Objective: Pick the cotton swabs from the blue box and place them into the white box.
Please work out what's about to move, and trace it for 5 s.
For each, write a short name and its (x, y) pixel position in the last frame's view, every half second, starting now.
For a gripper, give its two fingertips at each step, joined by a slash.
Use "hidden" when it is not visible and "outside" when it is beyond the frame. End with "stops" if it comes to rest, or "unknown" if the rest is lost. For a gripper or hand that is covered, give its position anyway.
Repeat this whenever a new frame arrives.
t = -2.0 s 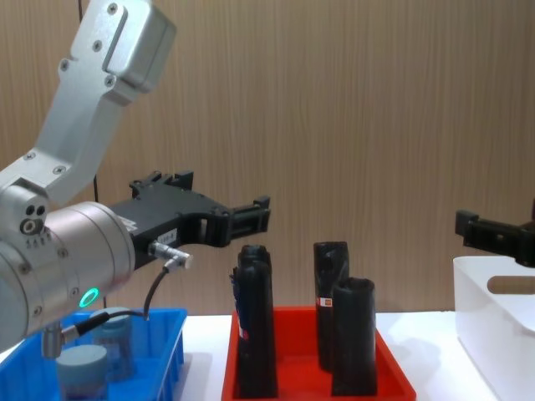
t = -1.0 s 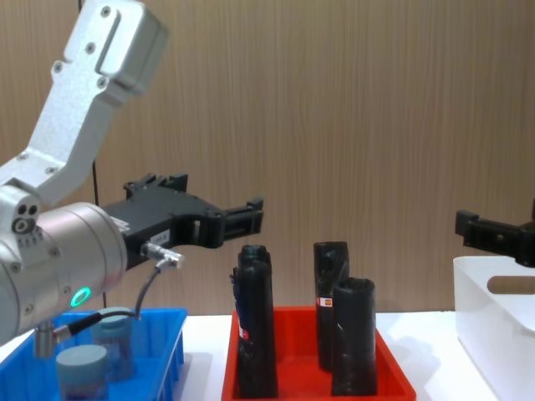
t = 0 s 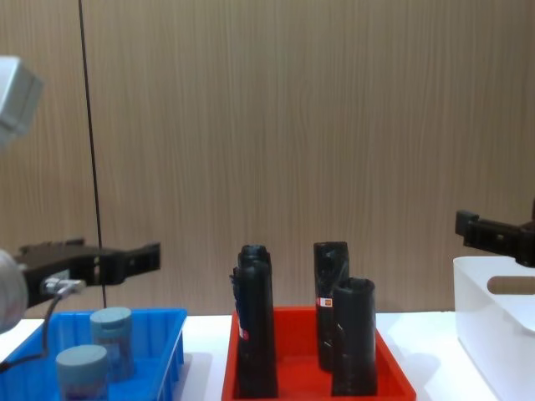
cotton swab jar with blue lid: (83, 382) (83, 382) (83, 382) (83, 382) (83, 382) (83, 382) (87, 377) (89, 337) (113, 282) (164, 259) (215, 236)
left gripper: (79, 251)/(153, 256) (51, 302)/(116, 302) (57, 325)/(107, 326) (72, 342)/(104, 345) (78, 347)/(108, 351) (84, 351)/(111, 356) (90, 348)/(115, 352) (85, 308)/(117, 312) (97, 253)/(138, 260) (145, 227)/(185, 233) (193, 201)/(232, 206)

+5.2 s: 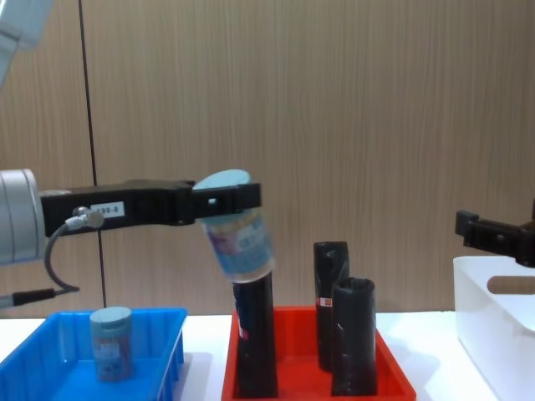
cotton swab jar with blue lid: (235, 226) (265, 217) (294, 207) (301, 204) stops
left gripper: (212, 190)/(251, 195) (239, 179)/(277, 183) (266, 168)/(303, 170) (273, 164)/(310, 167) stops
right gripper: (463, 223)/(533, 210) (463, 223)/(533, 210) (463, 223)/(533, 210) (441, 228)/(507, 208) (415, 235)/(473, 207) (385, 242)/(435, 206) (347, 248)/(392, 207) (327, 245)/(368, 202) (315, 240)/(352, 195) (299, 246)/(339, 196) (288, 253)/(333, 200)

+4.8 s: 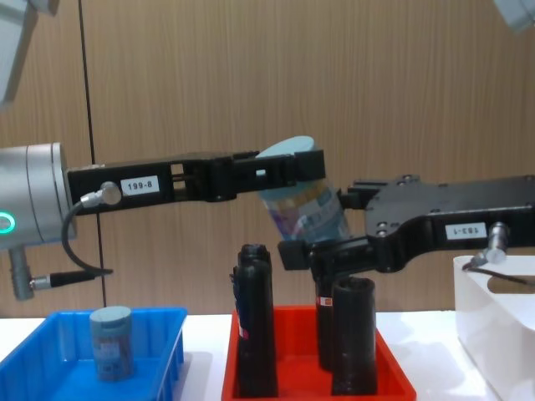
cotton swab jar with blue lid: (304, 202) (304, 202) (309, 217) (313, 214) (354, 200) (417, 188) (487, 192) (528, 219) (530, 266) (532, 313) (532, 322)
left gripper: (276, 162)/(313, 165) (276, 162)/(313, 165) (278, 160)/(316, 165) (274, 160)/(318, 166) (274, 160)/(318, 166) (274, 160)/(318, 166) (274, 160)/(318, 166) (274, 160)/(318, 166) (274, 160)/(318, 166) (274, 160)/(318, 166) (272, 167)/(318, 177)
right gripper: (290, 255)/(334, 200) (284, 250)/(331, 198) (288, 238)/(319, 205) (292, 235)/(324, 201) (332, 219)/(365, 188) (394, 204)/(431, 179) (463, 203)/(499, 182) (503, 210)/(533, 190) outside outside outside

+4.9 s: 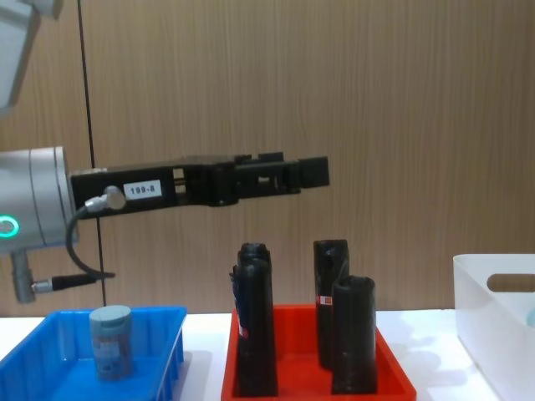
left gripper: (273, 164)/(318, 172) (266, 182)/(319, 196) (251, 193)/(313, 213) (233, 196)/(300, 220) (210, 191)/(282, 218) (190, 185)/(267, 214) stops
right gripper: outside (530, 273)/(533, 261) (512, 270)/(533, 257) (491, 261)/(533, 248) (473, 243)/(533, 229) (464, 226)/(533, 212) (463, 223)/(533, 210) (450, 232)/(522, 218) (416, 261)/(482, 243) (377, 291)/(441, 267) (350, 309)/(411, 282)

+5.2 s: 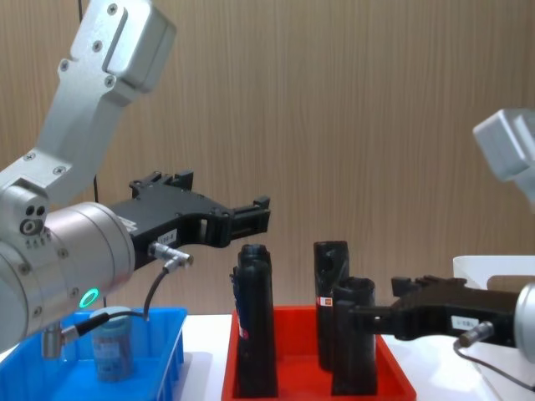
black garbage bag roll: (354, 337) (354, 337) (352, 337) (351, 333) (389, 282) (426, 231) (468, 193) (523, 208) hidden hidden hidden
right gripper: (342, 314)/(400, 287) (327, 321)/(376, 293) (318, 318)/(361, 297) (324, 308)/(358, 293) (366, 249)/(398, 236) (408, 191)/(438, 179) (454, 147)/(479, 136) (517, 162)/(526, 151) outside outside outside

